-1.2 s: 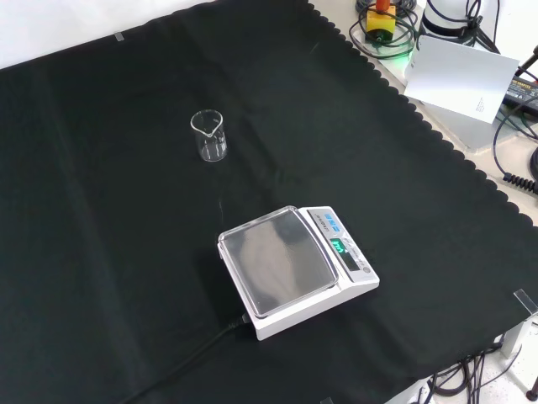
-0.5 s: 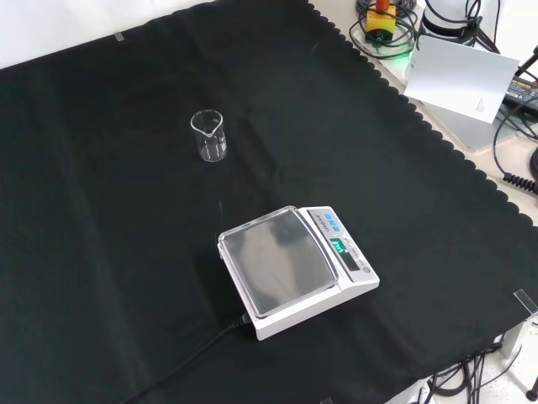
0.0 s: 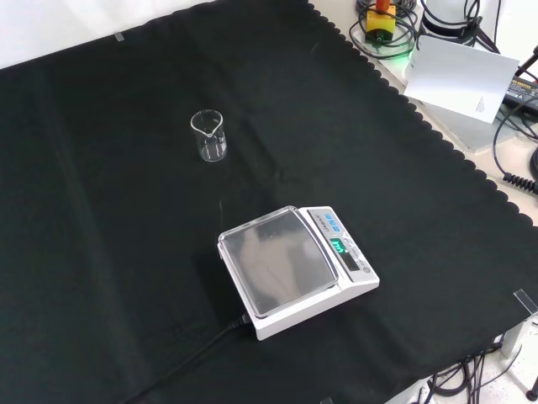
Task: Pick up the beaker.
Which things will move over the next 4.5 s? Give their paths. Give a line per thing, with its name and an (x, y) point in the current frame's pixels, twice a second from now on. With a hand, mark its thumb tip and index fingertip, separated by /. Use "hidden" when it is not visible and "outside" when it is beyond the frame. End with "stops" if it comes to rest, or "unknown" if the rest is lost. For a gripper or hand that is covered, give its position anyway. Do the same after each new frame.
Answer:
white five-fingered robot hand: outside outside (259, 70)/(177, 48) (252, 97)/(174, 82) (243, 112)/(167, 98) (233, 126)/(160, 115) (231, 138)/(161, 129) (233, 146)/(169, 140) (228, 149)/(185, 146) (230, 150)/(190, 144)

